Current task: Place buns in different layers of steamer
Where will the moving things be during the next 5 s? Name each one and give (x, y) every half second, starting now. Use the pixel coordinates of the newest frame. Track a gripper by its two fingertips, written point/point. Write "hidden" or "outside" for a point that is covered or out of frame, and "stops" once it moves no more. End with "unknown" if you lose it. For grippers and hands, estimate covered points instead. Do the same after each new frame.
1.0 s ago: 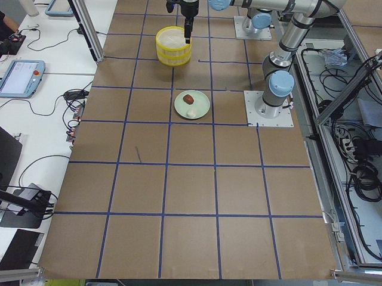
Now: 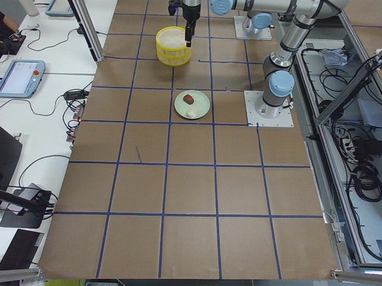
white bun: (191, 113) (191, 113) (191, 113) (191, 113) (191, 113) (187, 104) (181, 89) (175, 75) (174, 59) (174, 50) hidden
yellow steamer layer: (174, 42) (174, 42) (174, 42) (174, 41) (174, 39) (174, 34) (173, 27) (172, 20) stops
robot's left gripper: (189, 50)/(192, 40) (193, 70)/(196, 61) (195, 92)/(197, 82) (191, 109)/(193, 98) (189, 116)/(191, 105) (191, 115)/(192, 108) (185, 106)/(185, 106) (173, 65)/(173, 64) (171, 45)/(171, 45) (174, 46)/(172, 41) (173, 62)/(174, 52)
robot's right gripper: outside (172, 16)/(172, 8) (174, 31)/(175, 24) (175, 33)/(175, 29) (176, 31)/(176, 30) (172, 17)/(173, 16) (170, 9)/(170, 9) stops

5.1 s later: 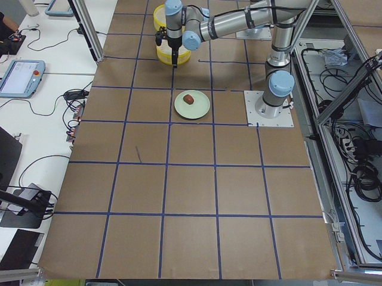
brown bun: (189, 99) (189, 99) (189, 99) (188, 99) (185, 98) (179, 80) (171, 56) (170, 46) (169, 39) (165, 37) (162, 34)
yellow steamer layer: (171, 18) (169, 31) (169, 38) (171, 39) stops
robot's left gripper: (176, 69)/(177, 58) (193, 95)/(194, 84) (190, 104)/(191, 93) (190, 103)/(191, 94) (189, 100)/(189, 97) (180, 85)/(180, 84) (173, 55)/(173, 54) (171, 44)/(171, 43) (171, 39)/(171, 38) (169, 34)/(169, 33) (174, 28)/(173, 26)
robot's right gripper: (172, 11)/(172, 10) (174, 25)/(174, 24) (174, 31)/(175, 30) (175, 31)/(175, 30) (176, 31)/(176, 30) (178, 31)/(178, 30) (177, 30)/(178, 29) (177, 29)/(177, 29) (177, 31)/(178, 28) (173, 17)/(175, 10) outside

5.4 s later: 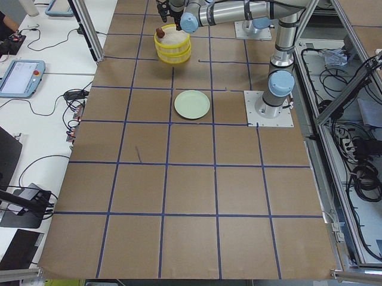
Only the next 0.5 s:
robot's left gripper: (177, 30)/(173, 19) (171, 39)/(169, 25)

